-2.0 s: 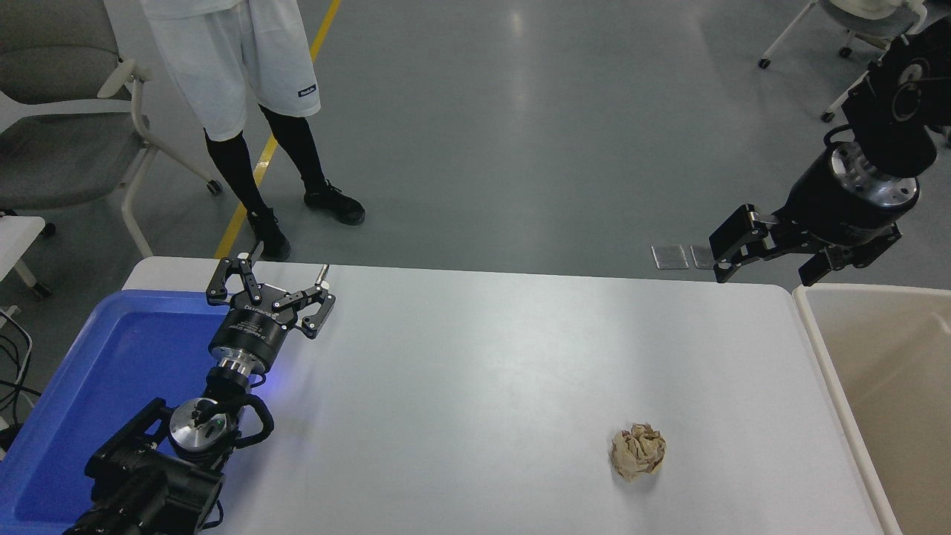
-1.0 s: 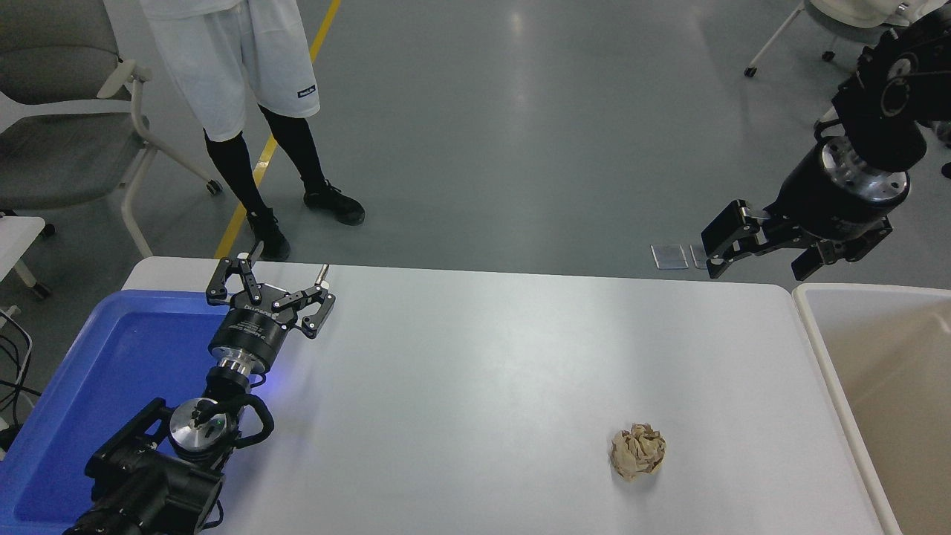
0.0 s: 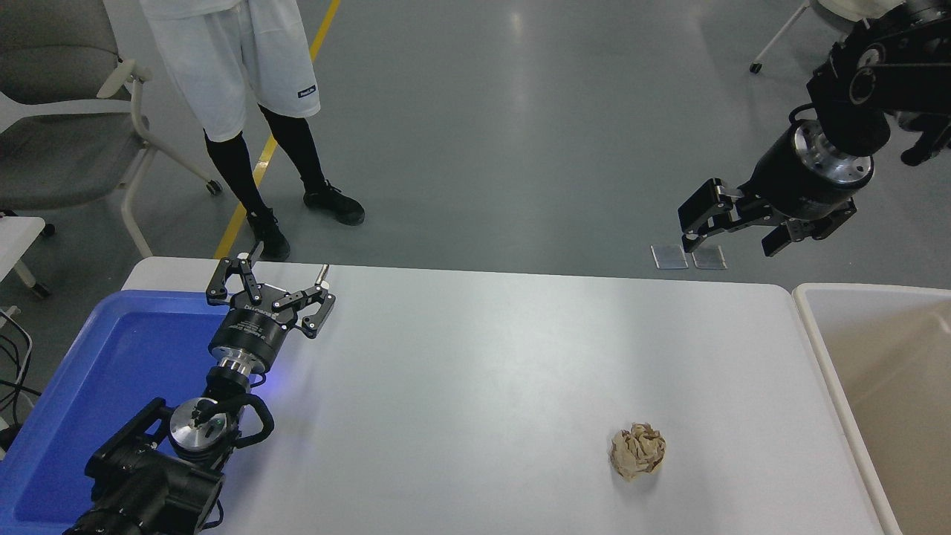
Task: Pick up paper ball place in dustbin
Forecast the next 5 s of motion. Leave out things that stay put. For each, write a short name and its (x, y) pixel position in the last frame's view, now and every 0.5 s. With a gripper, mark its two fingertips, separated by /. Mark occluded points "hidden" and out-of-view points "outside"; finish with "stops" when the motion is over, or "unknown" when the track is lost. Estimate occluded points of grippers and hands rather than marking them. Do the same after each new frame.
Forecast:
crumpled brown paper ball: (637, 452) (637, 452) (637, 452) (637, 452) (637, 452) (637, 452) (637, 452) (638, 452) (640, 452) (667, 424) (696, 360)
robot's right gripper: (691, 242)/(765, 246) (690, 228)/(763, 235) (675, 286)/(744, 296) (633, 368)/(695, 363) (617, 425)/(676, 417) (621, 444)/(681, 444) (619, 448)/(678, 453) (619, 445)/(675, 451) (645, 446)/(645, 446) (665, 418)/(665, 418) (698, 348)/(698, 348)

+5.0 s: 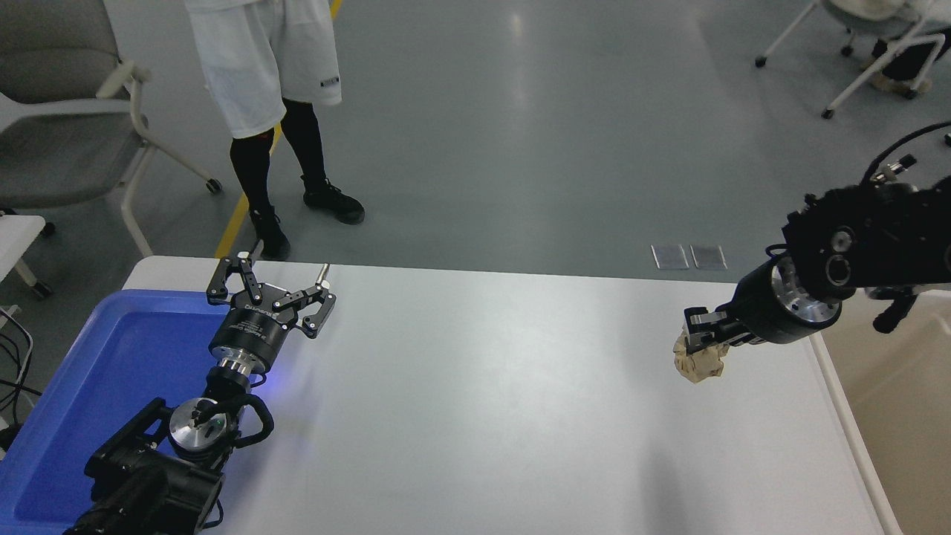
crumpled brown paper ball: (698, 355) (748, 292) (788, 257) (822, 253) (923, 315) hidden hidden (932, 444) hidden hidden hidden
robot's right gripper: (701, 344)/(701, 344) (749, 272)/(749, 272) (783, 245)/(783, 245) (817, 243)/(817, 243) outside outside outside outside outside outside outside

